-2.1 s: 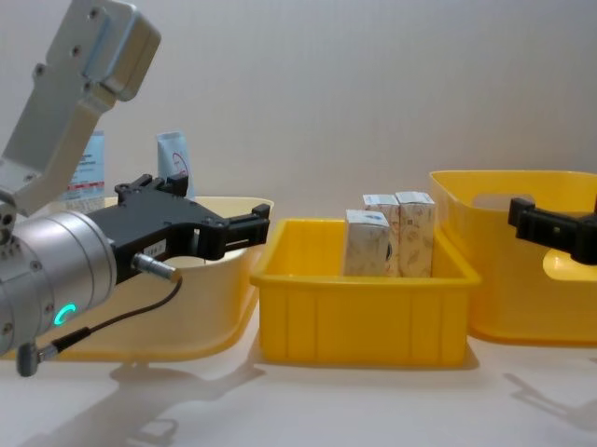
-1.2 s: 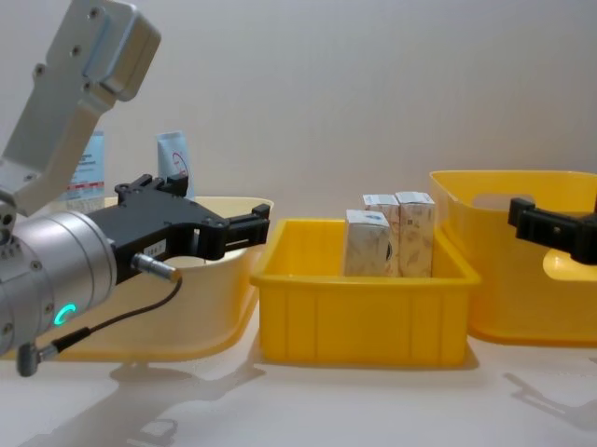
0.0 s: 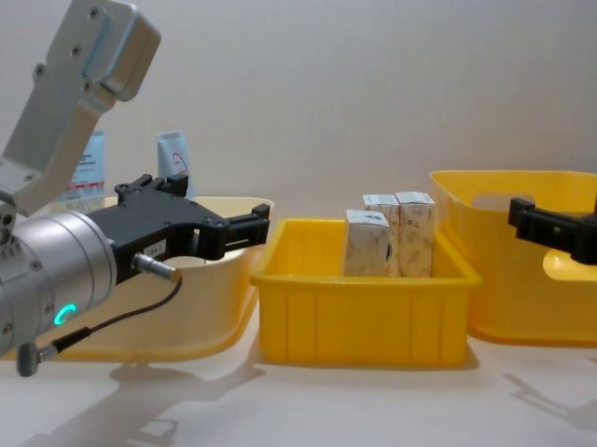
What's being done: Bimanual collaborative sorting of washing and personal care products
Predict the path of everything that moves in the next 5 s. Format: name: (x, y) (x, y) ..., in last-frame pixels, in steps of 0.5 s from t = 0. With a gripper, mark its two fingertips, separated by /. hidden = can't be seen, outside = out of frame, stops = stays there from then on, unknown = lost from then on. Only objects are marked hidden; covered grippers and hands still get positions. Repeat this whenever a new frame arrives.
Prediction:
right gripper: (515, 215)/(595, 207) (500, 205)/(586, 191) (456, 152)/(540, 143) (414, 170)/(484, 163) (375, 190)/(430, 184) (345, 218)/(390, 210) (335, 230)/(387, 220) (326, 242)/(384, 230) (335, 237)/(381, 229) (345, 233)/(378, 228) (349, 227)/(379, 223)

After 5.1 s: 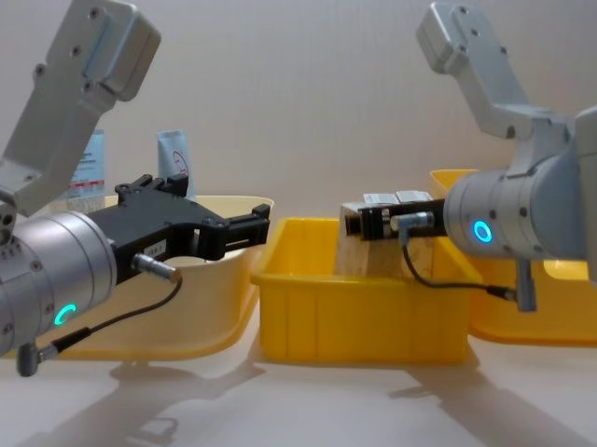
white patterned soap box: (365, 265) (363, 184) (403, 85) (506, 31) (582, 49) (591, 106) (585, 169) (579, 231) (580, 274) (580, 289) (580, 289)
left gripper: (263, 224)/(181, 185) (263, 224)/(181, 185) (263, 224)/(181, 185) (263, 224)/(181, 185) (263, 224)/(181, 185) (263, 224)/(181, 185) (263, 224)/(181, 185) (263, 224)/(181, 185) (262, 220)/(181, 181) (254, 200)/(177, 163) (230, 194)/(158, 165)
right gripper: (349, 225)/(379, 222) (347, 145)/(378, 143) (387, 45)/(418, 47) (499, 5)/(530, 5) outside outside outside (561, 101)/(595, 98) (542, 113)/(595, 107) (536, 118)/(595, 111) (534, 118)/(595, 112)

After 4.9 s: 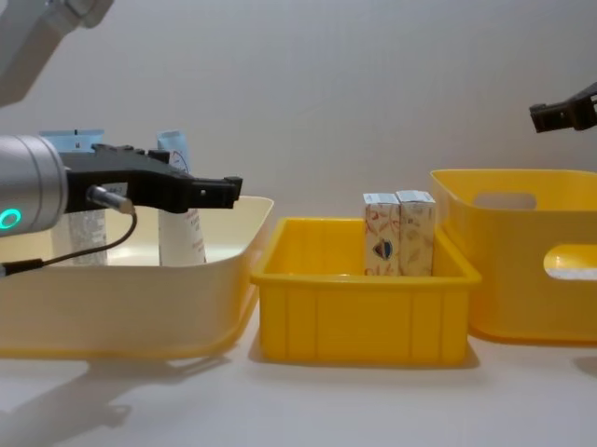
left gripper: (235, 192)/(162, 161) (211, 202)/(140, 178) (187, 212)/(118, 196) (186, 218)/(120, 205) (191, 223)/(129, 212) (198, 227)/(138, 218) (211, 228)/(151, 219) (219, 228)/(159, 217) (219, 225)/(160, 213) (216, 223)/(164, 213) (209, 221)/(175, 214)

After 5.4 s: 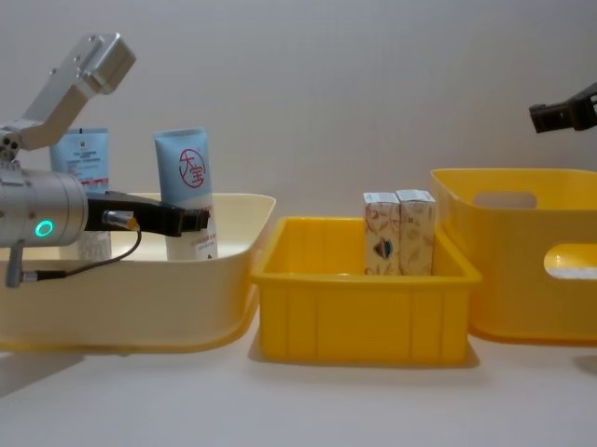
blue and white tube with red logo: (188, 216) (188, 216) (188, 216) (192, 186) (199, 135) (205, 85) (242, 60) (278, 36) (313, 18) (343, 20) (361, 23)
left gripper: (204, 220)/(183, 215) (204, 220)/(183, 215) (204, 220)/(183, 215) (208, 191)/(187, 186) (215, 142)/(193, 137) (221, 93)/(200, 88) (256, 62)/(235, 60) (290, 31)/(270, 32) (323, 9)/(303, 12) (353, 8)/(332, 11) (372, 9)/(351, 13)
right gripper: (534, 118)/(595, 112) (534, 118)/(595, 112) (534, 118)/(595, 112) (534, 118)/(595, 112) (534, 119)/(595, 112) (534, 119)/(595, 112) (496, 112)/(559, 90) (458, 105)/(521, 68) (442, 115)/(506, 68) (414, 97)/(479, 56) (390, 80)/(457, 45)

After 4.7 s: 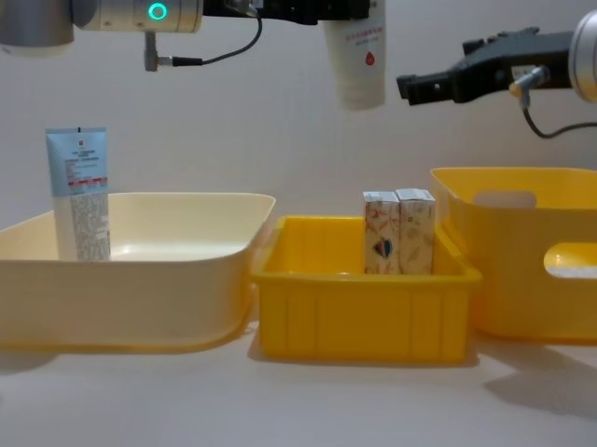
blue and white tube with red logo: (354, 21) (365, 24) (367, 25) (368, 26) (368, 26) (368, 25) (368, 23) stops
left gripper: (365, 7)/(344, 11) (376, 10)/(356, 13) (380, 11)/(359, 14) (381, 11)/(360, 15) (381, 11)/(360, 15) (381, 9)/(360, 13) (380, 7)/(360, 11) (380, 7)/(359, 11) (379, 7)/(358, 11) stops
right gripper: (403, 89)/(468, 51) (382, 73)/(449, 40) (368, 79)/(434, 47) (355, 89)/(421, 59) (340, 101)/(404, 73) (330, 100)/(392, 73) (321, 98)/(381, 73) (320, 92)/(372, 73) (320, 86)/(364, 72) stops

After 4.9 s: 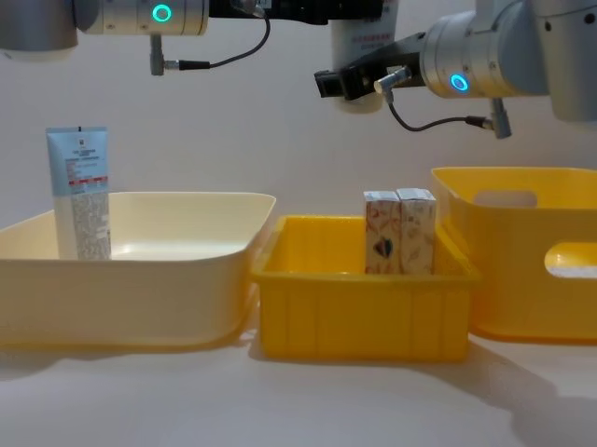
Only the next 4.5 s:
blue and white tube with red logo: (364, 23) (365, 21) (395, 20) (473, 20) (550, 20) (575, 136) (577, 214) (568, 219) stops
left gripper: (379, 7)/(358, 11) (390, 10)/(337, 15) (395, 12)/(323, 16) stops
right gripper: (320, 85)/(362, 72) (321, 82)/(363, 70) (353, 82)/(395, 70) (432, 84)/(473, 71) (510, 85)/(550, 71) (512, 101)/(567, 76) (508, 109)/(576, 75) (508, 106)/(578, 68) (541, 95)/(590, 58) outside

